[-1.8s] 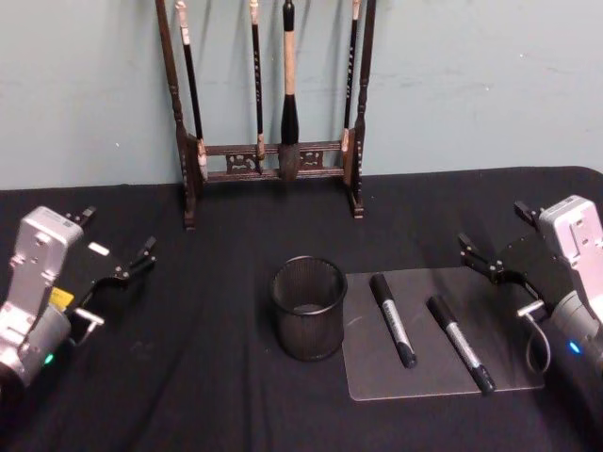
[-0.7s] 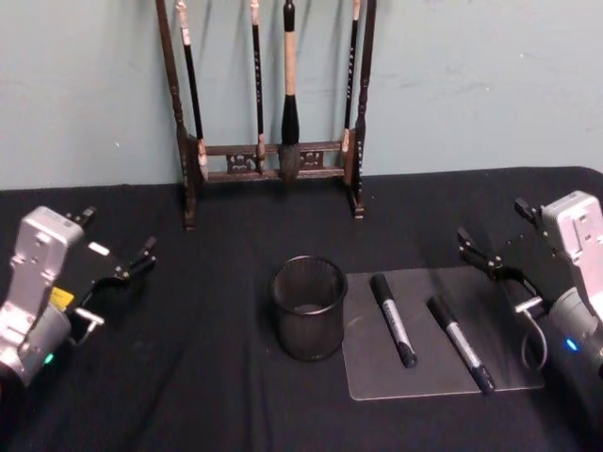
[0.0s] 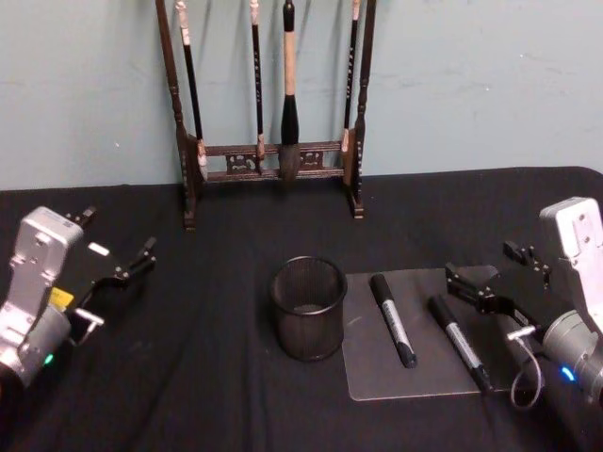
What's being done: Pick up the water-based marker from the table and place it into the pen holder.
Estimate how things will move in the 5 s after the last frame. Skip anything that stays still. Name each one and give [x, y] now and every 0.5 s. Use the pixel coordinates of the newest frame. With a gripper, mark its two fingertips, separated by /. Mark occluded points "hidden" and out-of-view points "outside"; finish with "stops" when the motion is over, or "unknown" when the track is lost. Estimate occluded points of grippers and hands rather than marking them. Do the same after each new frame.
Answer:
black marker with white label: [461, 345] [461, 345] [461, 345] [461, 345] [461, 345] [461, 345] [461, 345] [465, 342] [462, 299] [459, 257] [424, 208]
robot's right gripper: [453, 270]/[510, 247] [443, 296]/[497, 273] [434, 315]/[486, 293] [433, 322]/[483, 301] [429, 324]/[479, 303] [429, 325]/[479, 303] [435, 321]/[471, 305] [448, 317]/[460, 311] [448, 316]/[461, 311] [446, 247]/[459, 241] [401, 178]/[414, 170]

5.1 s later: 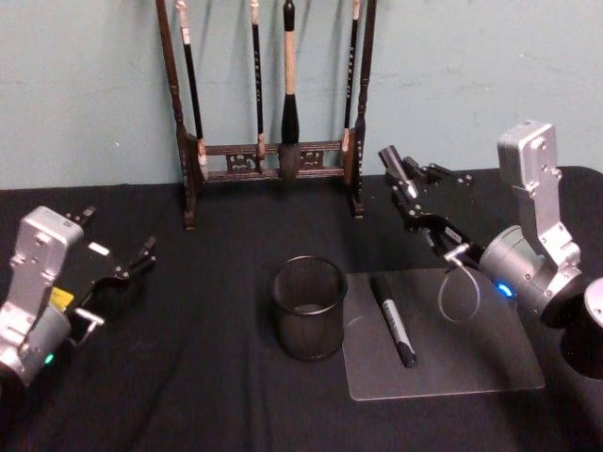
black marker with white label: [416, 198] [351, 199] [323, 213] [299, 225] [294, 230] [295, 261] [311, 286] [311, 284] [305, 281] stops
robot's right gripper: [392, 174]/[405, 166] [330, 174]/[341, 165] [290, 192]/[300, 181] [273, 202]/[284, 192] [267, 208]/[277, 198] [267, 208]/[278, 197] [256, 218]/[286, 186] [252, 224]/[292, 182] [298, 190]/[345, 154] [363, 205]/[415, 176] [368, 246]/[421, 220]

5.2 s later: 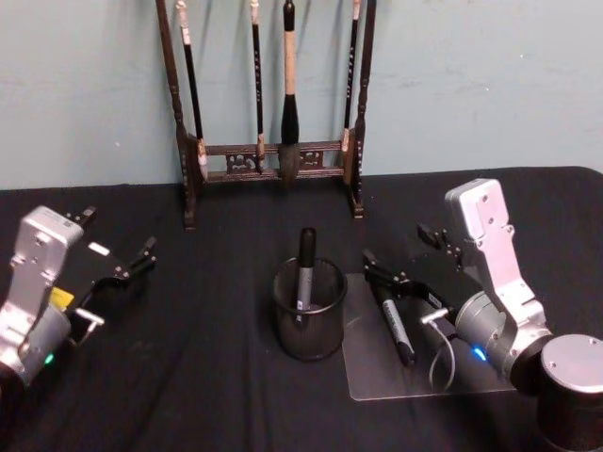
black marker with white label: [393, 320] [393, 320] [393, 320] [393, 320] [393, 320] [393, 320] [393, 320] [393, 321] [394, 313] [395, 300] [392, 277]
robot's right gripper: [369, 257]/[423, 232] [370, 279]/[423, 258] [369, 297]/[421, 276] [365, 306]/[416, 286] [363, 310]/[413, 291] [361, 314]/[410, 293] [361, 314]/[410, 293] [367, 310]/[403, 295] [381, 305]/[392, 301] [381, 305]/[392, 300] [385, 260]/[397, 256]

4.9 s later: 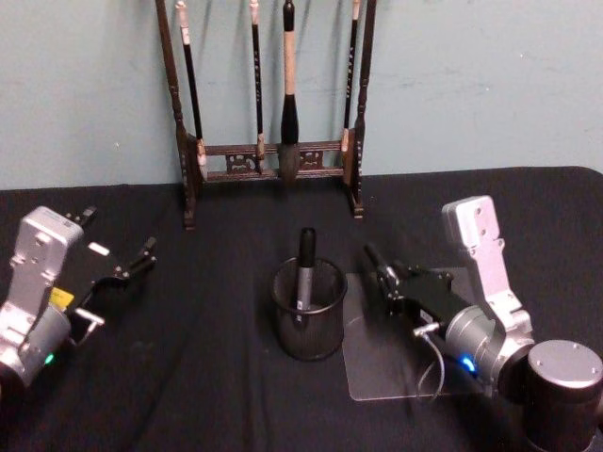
black marker with white label: [305, 281] [305, 281] [305, 281] [305, 281] [305, 281] [305, 281] [305, 281] [307, 281] [311, 288] [315, 295] [319, 303]
black marker with white label: [396, 290] [377, 226] [338, 200] [308, 205] [299, 216] [295, 225] [294, 229] [295, 260] [300, 273] [306, 281] [312, 288]
robot's right gripper: [384, 276]/[395, 272] [371, 200]/[383, 196] [321, 185]/[332, 179] [293, 194]/[304, 187] [283, 206]/[294, 199] [280, 213]/[290, 206] [278, 219]/[289, 212] [275, 220]/[291, 209] [262, 229]/[303, 200] [263, 228]/[310, 196] [345, 196]/[400, 173]

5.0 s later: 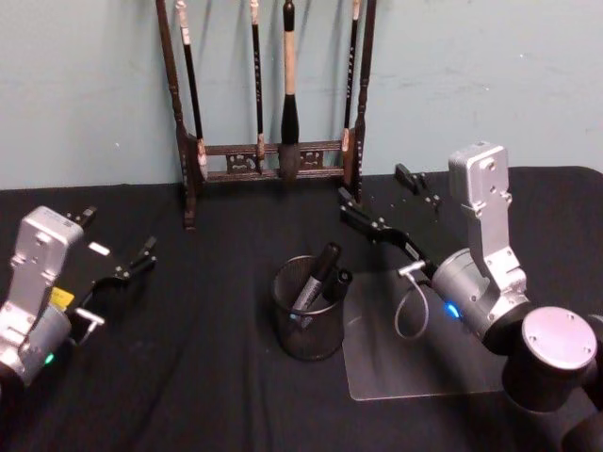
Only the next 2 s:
robot's right gripper: [345, 196]/[400, 173] [372, 236]/[425, 218] stops

